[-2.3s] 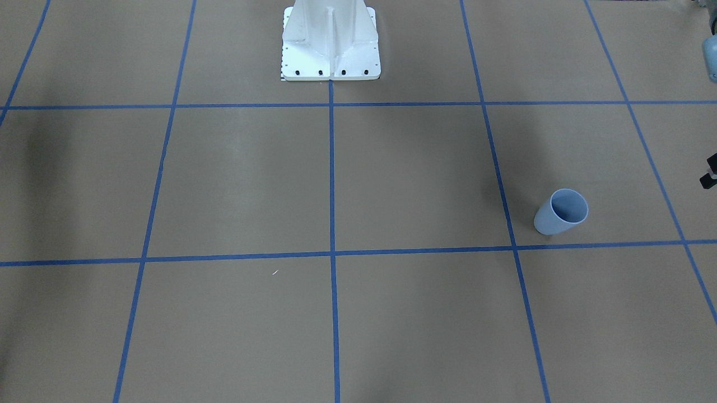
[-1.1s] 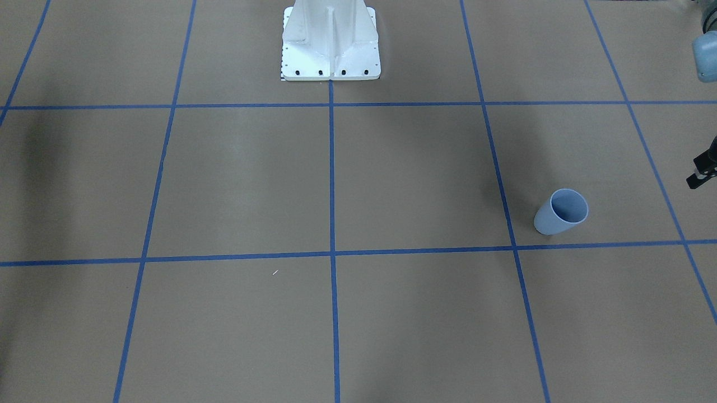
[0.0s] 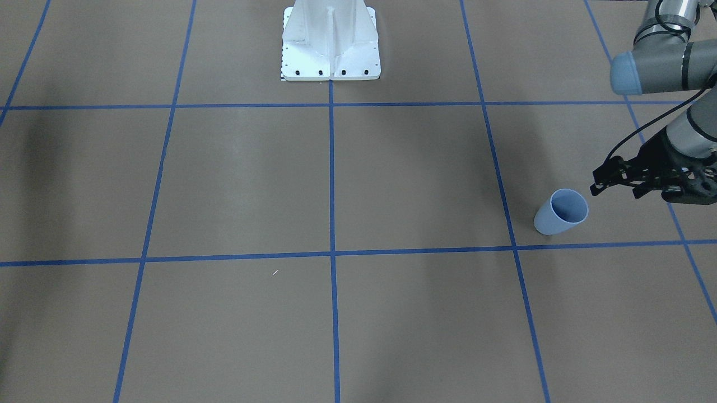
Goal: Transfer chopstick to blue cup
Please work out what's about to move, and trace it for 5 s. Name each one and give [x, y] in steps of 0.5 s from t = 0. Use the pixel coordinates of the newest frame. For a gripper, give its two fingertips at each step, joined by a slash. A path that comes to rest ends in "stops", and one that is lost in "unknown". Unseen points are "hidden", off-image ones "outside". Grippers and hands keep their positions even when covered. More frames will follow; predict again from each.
blue cup: [561, 212] [561, 212] [561, 212] [561, 212] [548, 212] [500, 214] [442, 215] [359, 210] [343, 208] [337, 206] [332, 205]
robot's left gripper: [633, 196]/[593, 193] [617, 202]/[578, 199] [614, 213]/[575, 211] [604, 213]/[568, 210] [584, 214]/[568, 213] [551, 220]/[549, 219] [453, 213]/[451, 213] [373, 203]/[372, 203] [352, 199]/[350, 200] [349, 199]/[347, 199] [359, 195]/[333, 201]

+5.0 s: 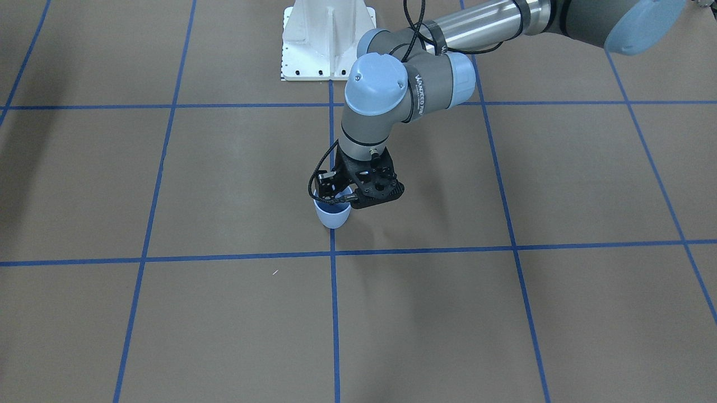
robot's left gripper: [359, 195]/[333, 201] [366, 191]/[323, 198] [376, 191]/[334, 198] [379, 190]/[337, 198] [383, 192]/[341, 199] [385, 192]/[343, 200] [387, 193]/[345, 201] [389, 193]/[347, 201] [389, 193]/[348, 201] [390, 194]/[349, 202] [394, 200]/[354, 208]

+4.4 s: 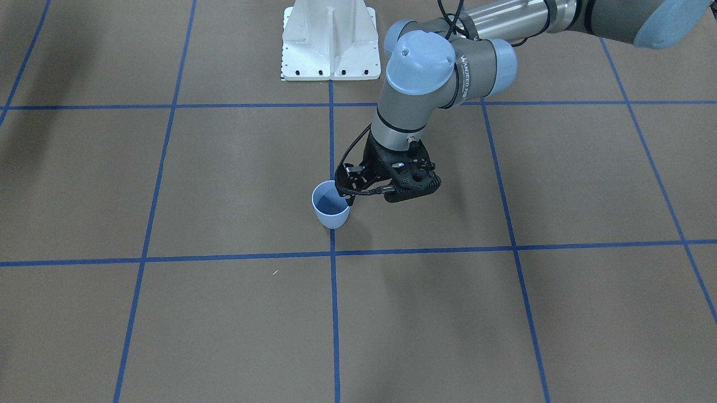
pink chopstick: hidden hidden hidden hidden hidden [125, 168] [235, 161] [329, 157] [324, 170] [321, 175] [319, 179]
robot's left gripper: [390, 193]/[349, 202] [394, 200]/[354, 208] [395, 202]/[355, 210] [397, 202]/[357, 209] [436, 203]/[395, 207] [479, 206]/[439, 210] [505, 208]/[466, 210] [511, 211]/[473, 213] stops
robot's right gripper: outside outside outside outside outside [129, 114]/[125, 113] [279, 106]/[275, 105] [324, 116]/[320, 115] [321, 132]/[316, 130] [325, 145]/[313, 140] [278, 152]/[237, 135]

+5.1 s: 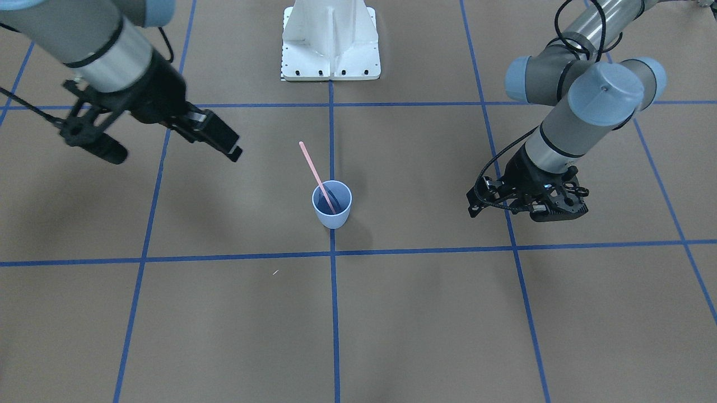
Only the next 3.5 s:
robot's left gripper: [509, 212]/[471, 214] [510, 212]/[471, 214] [533, 210]/[494, 210] [636, 196]/[592, 189] outside/[708, 164] outside outside outside
robot's right gripper: [236, 154]/[196, 137] [76, 161]/[33, 153] outside outside outside outside outside outside

